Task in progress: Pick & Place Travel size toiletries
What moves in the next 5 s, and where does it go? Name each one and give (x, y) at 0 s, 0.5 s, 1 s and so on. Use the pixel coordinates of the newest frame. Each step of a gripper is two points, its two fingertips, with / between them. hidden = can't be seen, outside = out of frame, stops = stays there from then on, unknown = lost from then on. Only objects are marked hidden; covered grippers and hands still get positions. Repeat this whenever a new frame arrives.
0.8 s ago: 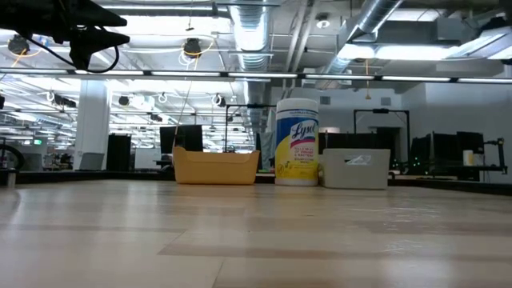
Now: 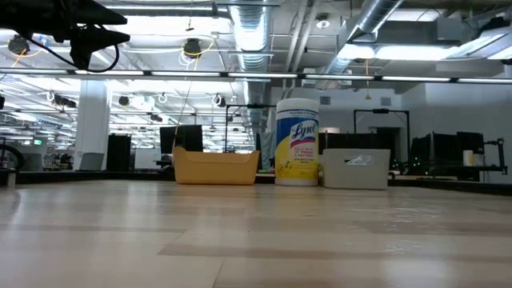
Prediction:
robot's left gripper: (130, 39)/(128, 24) (131, 35)/(128, 20) (130, 25)/(125, 9) (135, 65)/(129, 50) (118, 43)/(101, 25) (118, 50)/(102, 32) (121, 62)/(105, 45) (121, 66)/(105, 49) (116, 68)/(100, 52) (118, 57)/(100, 43) (118, 58)/(101, 44)
robot's right gripper: outside (439, 5)/(433, 31) (416, 12)/(395, 38) (416, 22)/(395, 45) (413, 51)/(393, 67) (413, 68)/(392, 78) stops

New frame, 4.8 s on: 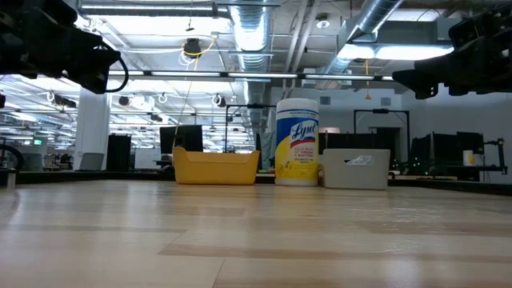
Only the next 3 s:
robot's left gripper: (118, 56)/(100, 42) (119, 63)/(102, 50) (120, 72)/(104, 60) stops

